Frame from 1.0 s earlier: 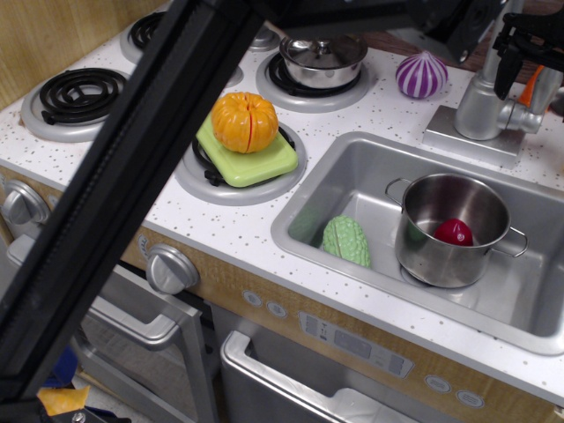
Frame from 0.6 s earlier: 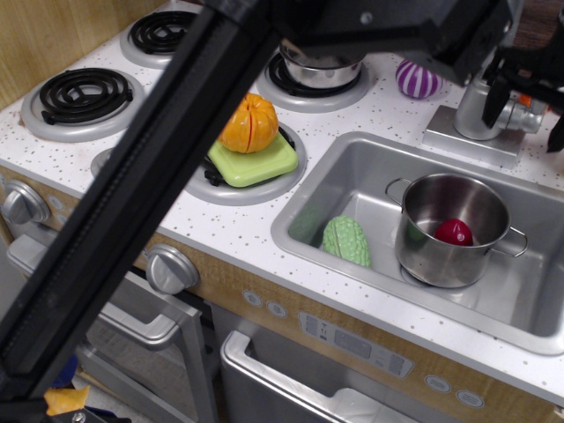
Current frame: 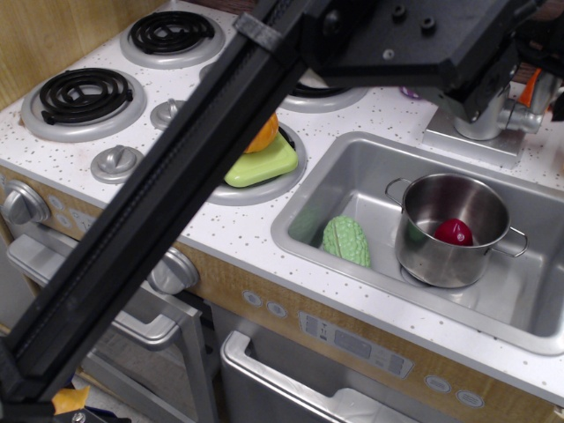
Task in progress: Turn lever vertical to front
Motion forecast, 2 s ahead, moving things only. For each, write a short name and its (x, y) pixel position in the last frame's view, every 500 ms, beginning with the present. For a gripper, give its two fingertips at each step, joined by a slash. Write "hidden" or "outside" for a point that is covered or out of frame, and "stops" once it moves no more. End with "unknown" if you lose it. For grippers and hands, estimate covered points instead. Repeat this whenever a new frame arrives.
silver faucet lever: (539, 100) (539, 100) (539, 100) (534, 109) (530, 118)
black robot gripper: (499, 99)/(556, 122) (508, 84)/(562, 105) (511, 88)/(562, 108) (514, 111)/(553, 123) (509, 130)/(544, 141)

